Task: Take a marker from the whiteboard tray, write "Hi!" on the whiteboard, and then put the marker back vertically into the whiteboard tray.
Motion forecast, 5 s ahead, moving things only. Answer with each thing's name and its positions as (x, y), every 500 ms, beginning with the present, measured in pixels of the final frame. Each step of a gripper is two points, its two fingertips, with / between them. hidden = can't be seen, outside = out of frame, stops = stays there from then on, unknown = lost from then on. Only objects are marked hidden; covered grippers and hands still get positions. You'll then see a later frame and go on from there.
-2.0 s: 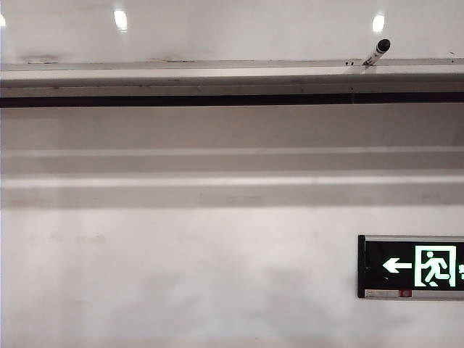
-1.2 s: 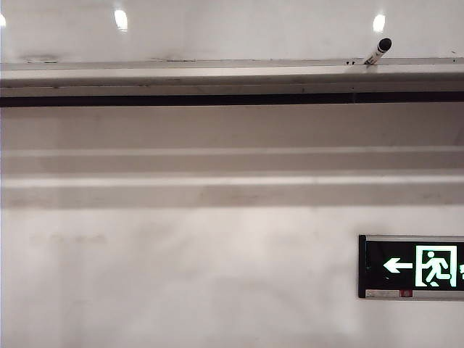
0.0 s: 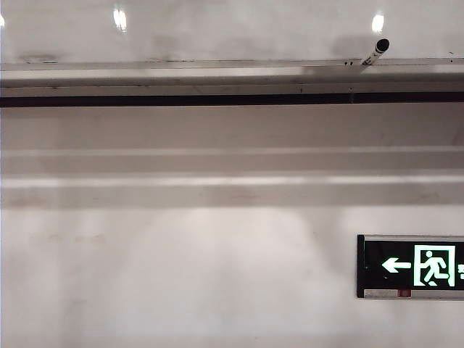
robot's right gripper: outside (355, 18)/(415, 24) (357, 45)/(406, 48) (357, 59)/(392, 59) (368, 56)/(394, 56) (367, 58)/(388, 58) (372, 58)/(383, 59) (368, 50)/(378, 50) (368, 57)/(380, 57) (362, 56)/(383, 57) (357, 52)/(377, 54)

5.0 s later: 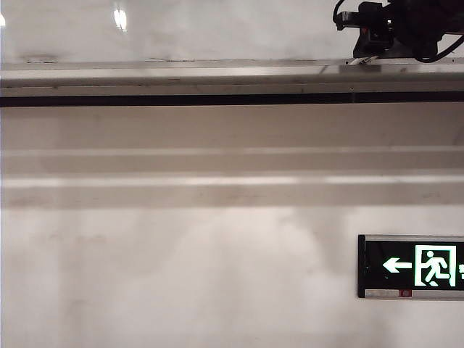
white marker with black ends: (368, 58) (368, 55) (369, 41) (370, 11) hidden hidden hidden hidden hidden hidden hidden
robot's right gripper: (357, 53)/(376, 54) (360, 58)/(371, 59) (366, 49)/(375, 50) outside outside outside outside outside outside outside outside

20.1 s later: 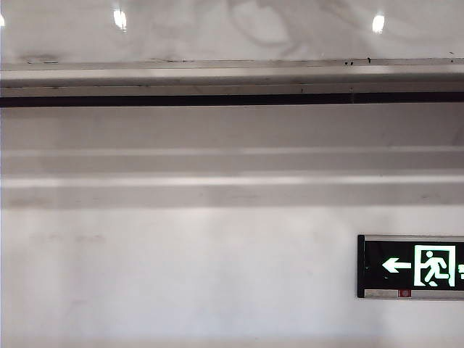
white marker with black ends: hidden hidden hidden hidden hidden (382, 7) (390, 32) (397, 49) (388, 59) (381, 61) (379, 62)
robot's right gripper: outside outside outside outside outside outside (387, 34)/(396, 35) (393, 50)/(402, 51) (382, 58)/(391, 59) (377, 59)/(386, 61) (370, 59)/(378, 61)

